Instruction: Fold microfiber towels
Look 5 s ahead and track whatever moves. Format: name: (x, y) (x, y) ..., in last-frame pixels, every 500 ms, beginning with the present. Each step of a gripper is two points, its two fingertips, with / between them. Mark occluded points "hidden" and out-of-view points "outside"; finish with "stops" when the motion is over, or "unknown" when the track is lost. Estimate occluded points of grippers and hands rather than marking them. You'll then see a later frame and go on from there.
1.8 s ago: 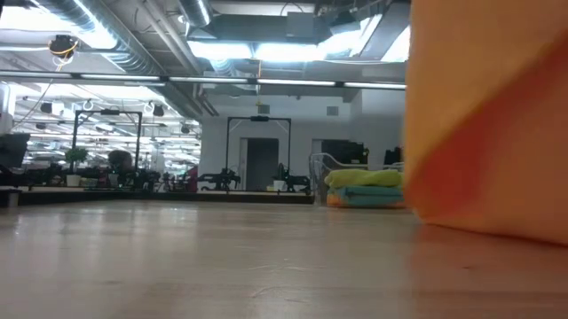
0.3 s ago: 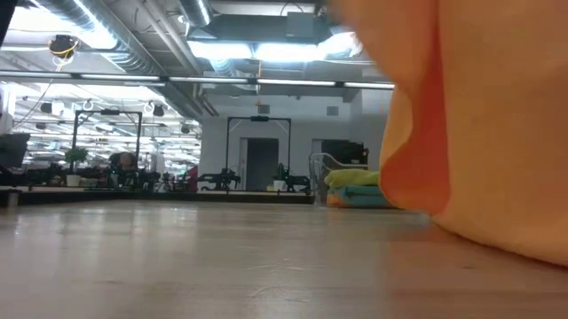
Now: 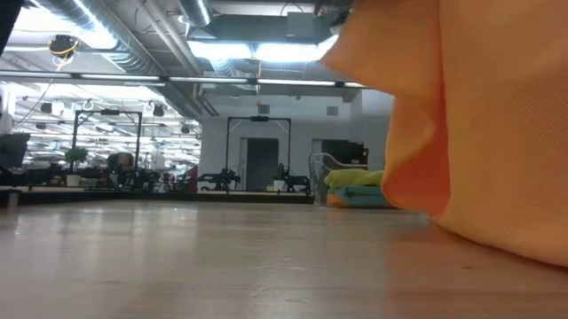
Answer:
orange microfiber towel: (481, 124) (481, 124) (481, 126) (480, 125) (430, 115) (377, 120) (352, 139) (327, 158) (323, 143) (319, 128) (315, 113)
robot's left gripper: outside (354, 42)/(366, 33) (340, 74)/(351, 69) (343, 58)/(343, 58) outside outside outside outside outside outside outside

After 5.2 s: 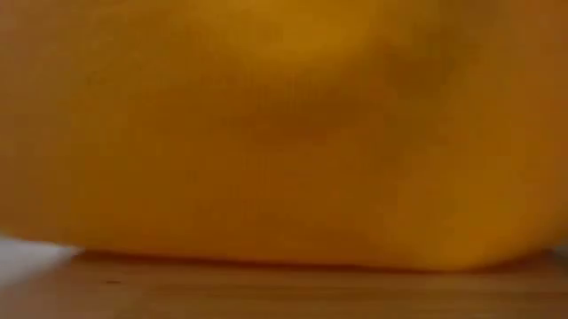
orange microfiber towel: (286, 131) (288, 179) (298, 214) (299, 219) (298, 230) (297, 232) (297, 232) (297, 232) (297, 232) (297, 232) (279, 231)
robot's left gripper: outside (74, 75)/(74, 75) (155, 131)/(155, 131) (163, 152)/(163, 152) (180, 156)/(181, 157) (160, 142)/(161, 141) (104, 120)/(89, 115) (93, 118)/(75, 111) stops
robot's right gripper: outside outside (464, 140)/(463, 140) (432, 172)/(432, 172) (424, 175)/(420, 174) (450, 164)/(442, 160) (436, 159)/(433, 158) (370, 106)/(367, 119) (366, 199)/(366, 199) (298, 188)/(312, 190) (298, 211)/(315, 212)

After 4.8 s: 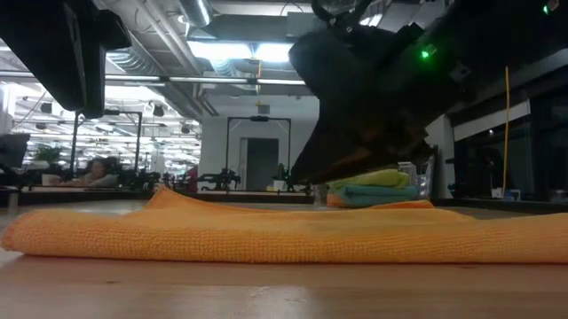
orange microfiber towel: (297, 232) (251, 228) (217, 224) (225, 222) (234, 219) (192, 224) (167, 229) (167, 229) (174, 229) (191, 229) (202, 229)
robot's left gripper: (96, 117)/(79, 110) (97, 116)/(80, 108) (97, 116)/(80, 108) (98, 116)/(80, 108) (98, 115)/(81, 108) (98, 115)/(81, 108) (100, 114)/(83, 106) (108, 112)/(93, 103) (110, 111)/(95, 102) (112, 110)/(97, 100) (116, 107)/(101, 95)
robot's right gripper: (295, 178)/(311, 181) (291, 229)/(307, 228) (235, 229)/(240, 220) (226, 141)/(238, 143) (240, 203)/(256, 204) (211, 228)/(215, 225) (209, 170)/(206, 176) (202, 195)/(215, 194) (190, 220)/(207, 219) (176, 233)/(183, 229) (258, 169)/(260, 173)

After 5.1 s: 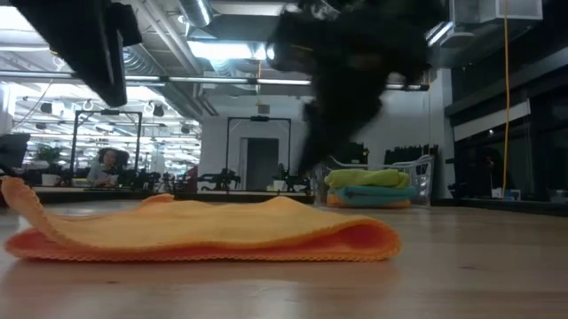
orange microfiber towel: (202, 229) (202, 229) (202, 229) (202, 229) (202, 229) (196, 229) (198, 228) (202, 205) (253, 133) (177, 165) (172, 178)
robot's left gripper: (119, 104)/(105, 91) (130, 95)/(118, 77) (96, 96)/(73, 73) (100, 94)/(34, 47) (73, 215)/outside (79, 253)/outside (39, 270)/(31, 274) (31, 216)/(31, 216) outside (44, 71)/(44, 71) (75, 169)/(75, 169)
robot's right gripper: (290, 172)/(288, 176) (369, 178)/(347, 182) (404, 175)/(373, 182) (417, 170)/(364, 183) (415, 222)/(356, 218) (389, 309)/(343, 275) (386, 304)/(373, 294) (411, 242)/(410, 241) (566, 62)/(560, 64) (310, 106)/(310, 106) (277, 153)/(277, 153)

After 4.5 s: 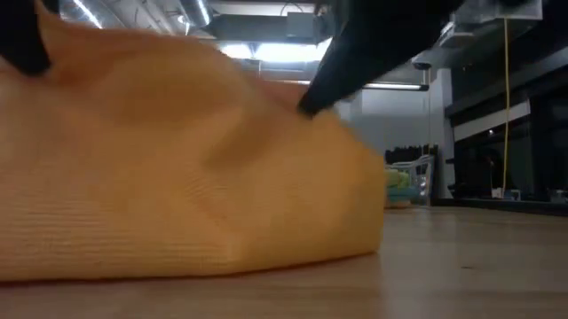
orange microfiber towel: (177, 165) (172, 178) (167, 191) (163, 204) (165, 218) (165, 221) (165, 221) (165, 222) (211, 214) (220, 213) (214, 210)
robot's left gripper: (44, 71)/(44, 71) (75, 169)/(75, 169) (86, 168)/(86, 168) (87, 165)/(83, 167) (104, 161)/(88, 174) (88, 113)/(66, 124) (71, 83)/(50, 94) (83, 78)/(64, 90) stops
robot's right gripper: (310, 106)/(310, 106) (277, 153)/(277, 153) (266, 162)/(266, 162) (258, 164)/(261, 162) (257, 166)/(261, 163) (252, 156)/(260, 156) (204, 155)/(228, 166) (172, 225)/(203, 223) (207, 205)/(226, 201) (221, 164)/(204, 165) (217, 238)/(215, 234)

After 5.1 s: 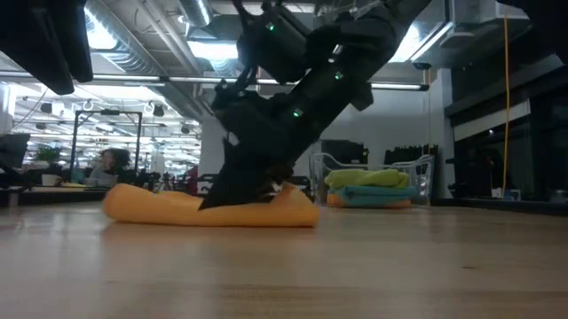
orange microfiber towel: (212, 209) (232, 213) (252, 216) (268, 219) (268, 219) (268, 219) (268, 219) (275, 217) (290, 210) (315, 188) (338, 127)
robot's left gripper: (85, 81)/(67, 92) (85, 81)/(67, 92) (87, 85)/(73, 94) (123, 91)/(120, 99) (133, 133)/(133, 132) (186, 162)/(183, 159) (204, 186)/(197, 187) (203, 224)/(196, 229) (216, 220)/(214, 223) (231, 177)/(229, 178) (229, 93)/(232, 88)
robot's right gripper: (216, 242)/(224, 238) (226, 219)/(248, 222) (265, 123)/(276, 132) (322, 151)/(325, 153) (396, 161)/(391, 167) (296, 143)/(293, 155) (301, 188)/(307, 202) (291, 207)/(298, 226) (298, 223)/(304, 240) (307, 211)/(308, 212) (330, 86)/(330, 86)

